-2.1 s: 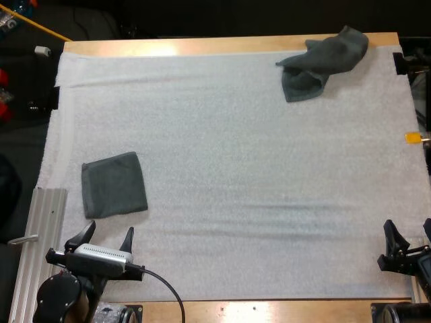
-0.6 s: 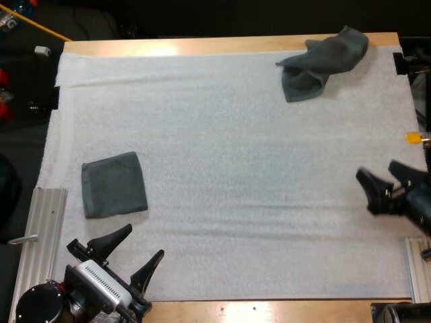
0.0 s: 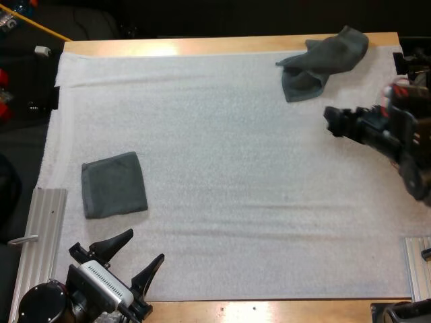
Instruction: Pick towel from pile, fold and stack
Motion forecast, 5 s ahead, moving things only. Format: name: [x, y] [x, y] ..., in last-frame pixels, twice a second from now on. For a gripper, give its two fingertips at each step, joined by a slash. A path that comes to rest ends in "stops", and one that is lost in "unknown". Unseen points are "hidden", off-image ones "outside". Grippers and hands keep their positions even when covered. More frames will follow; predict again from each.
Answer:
dark gray towel: [322, 64] [322, 64] [322, 64] [321, 65] [317, 66] [292, 113] [281, 156] [232, 184] [232, 197] [242, 197] [251, 196]
robot's left gripper: [132, 238]/[159, 259] [132, 239]/[160, 259] [135, 241]/[162, 262] [140, 242]/[165, 266] [144, 241]/[168, 263] [137, 243]/[162, 267] [123, 259]/[150, 287] [123, 260]/[150, 288] [123, 260]/[151, 289] [125, 264]/[152, 291] [130, 281]/[155, 304]
robot's right gripper: [329, 110]/[360, 101] [320, 82]/[351, 78] [315, 75]/[342, 73] [323, 74]/[336, 73] [307, 58]/[308, 58] [284, 66]/[284, 66] [263, 127]/[263, 126] [229, 154]/[229, 154] [300, 177]/[301, 177] [304, 168]/[330, 155] [285, 186]/[308, 169]

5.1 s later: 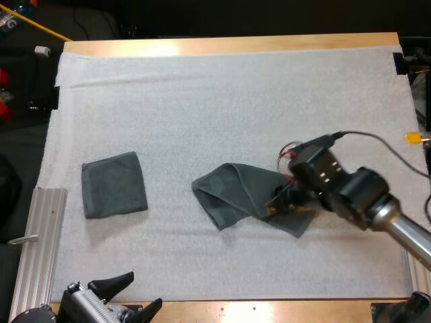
dark gray towel: [253, 196] [253, 196] [253, 196] [253, 196] [254, 196] [254, 195] [259, 202] [269, 227] [270, 234] stops
robot's left gripper: [132, 284]/[157, 305] [135, 287]/[159, 306] [135, 287]/[159, 306] [135, 287]/[159, 306] [135, 287]/[159, 306] [135, 287]/[159, 306] [135, 287]/[159, 306] [135, 286]/[160, 306] [155, 279]/[174, 302] [178, 270]/[193, 298] [218, 273]/[228, 302]
robot's right gripper: [276, 196]/[298, 178] [279, 219]/[301, 203] [291, 232]/[311, 219] [292, 230]/[302, 224] [277, 188]/[277, 187] [280, 171]/[280, 171] [324, 246]/[325, 245] [354, 276]/[355, 275] [344, 272]/[344, 271] stops

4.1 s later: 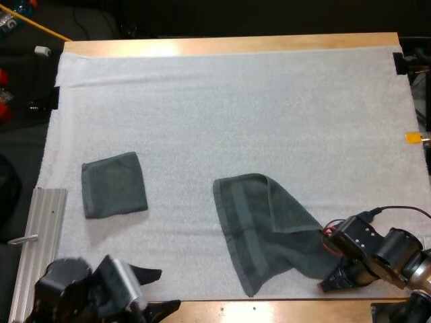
dark gray towel: [270, 234] [270, 234] [270, 234] [270, 234] [270, 234] [270, 234] [270, 233] [266, 230] [271, 240] [275, 252] [268, 254]
robot's left gripper: [160, 279]/[177, 303] [185, 270]/[199, 298] [226, 273]/[235, 303] [249, 270]/[258, 299] [254, 271]/[265, 298] [256, 267]/[267, 294] [256, 264]/[264, 283] [254, 272]/[254, 272] [243, 264]/[243, 264] [229, 259]/[229, 260] [223, 243]/[223, 244]
robot's right gripper: [344, 272]/[344, 271] [344, 272]/[344, 271] [344, 272]/[344, 271] [344, 272]/[344, 271] [343, 272]/[344, 271] [343, 272]/[344, 271] [343, 272]/[344, 271] [331, 258]/[332, 257] [319, 221]/[320, 221] [336, 226]/[336, 226] [331, 234]/[332, 234]

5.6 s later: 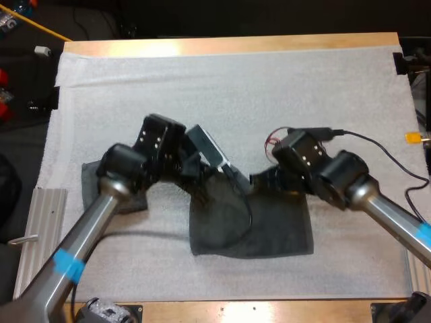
dark gray towel: [251, 217] [251, 205] [246, 191] [246, 186] stops
robot's left gripper: [215, 165]/[215, 166] [215, 156]/[215, 157] [182, 127]/[204, 138] [165, 132]/[193, 142] [147, 170]/[178, 177] [132, 225]/[161, 230] [127, 251]/[156, 255] [129, 256]/[158, 259] stops
robot's right gripper: [279, 168]/[280, 168] [293, 150]/[293, 149] [276, 130]/[303, 129] [292, 140]/[322, 135] [321, 168]/[354, 158] [346, 197]/[380, 186] [341, 243]/[372, 235] [322, 245]/[349, 240] [307, 238]/[330, 240] [297, 229]/[320, 235] [289, 223]/[310, 230]

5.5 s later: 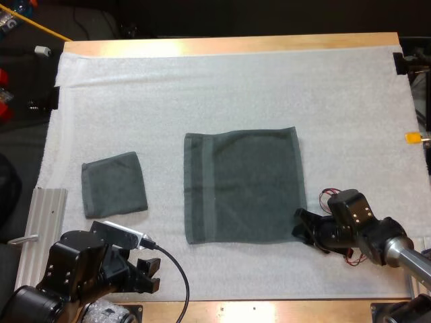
dark gray towel: [246, 186] [246, 186] [246, 187] [246, 187] [246, 188] [246, 188] [246, 188] [246, 194] [248, 211] [247, 204] [247, 197]
robot's left gripper: [131, 254]/[159, 258] [136, 253]/[164, 256] [160, 244]/[184, 244] [179, 237]/[202, 234] [189, 234]/[211, 230] [196, 233]/[216, 228] [203, 235]/[210, 233] [202, 238]/[203, 238] [192, 252]/[192, 252] [207, 235]/[207, 235] [209, 204]/[209, 204]
robot's right gripper: [295, 229]/[308, 234] [301, 233]/[303, 233] [303, 236]/[304, 236] [303, 236]/[304, 236] [301, 238]/[302, 238] [301, 238]/[302, 238] [301, 238]/[302, 238] [299, 232]/[300, 233] [302, 259]/[303, 259] [287, 229]/[288, 230] [292, 199]/[293, 200]

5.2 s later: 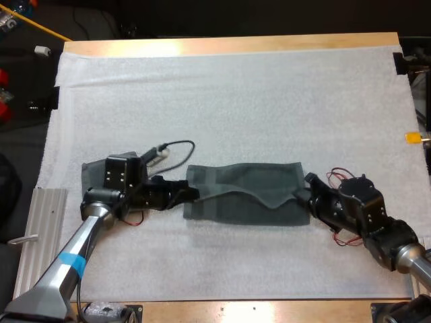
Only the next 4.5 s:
robot's left gripper: [199, 188]/[200, 188] [197, 180]/[197, 180] [194, 176]/[199, 169] [196, 168]/[201, 157] [179, 179]/[189, 174] [153, 227]/[172, 225] [146, 251]/[167, 250] stops
robot's right gripper: [300, 189]/[301, 190] [301, 180]/[302, 180] [298, 165]/[307, 175] [283, 150]/[293, 152] [294, 174]/[311, 169] [325, 199]/[352, 189] [323, 201]/[349, 187] [309, 193]/[332, 184] [304, 185]/[323, 184] [293, 184]/[305, 187]

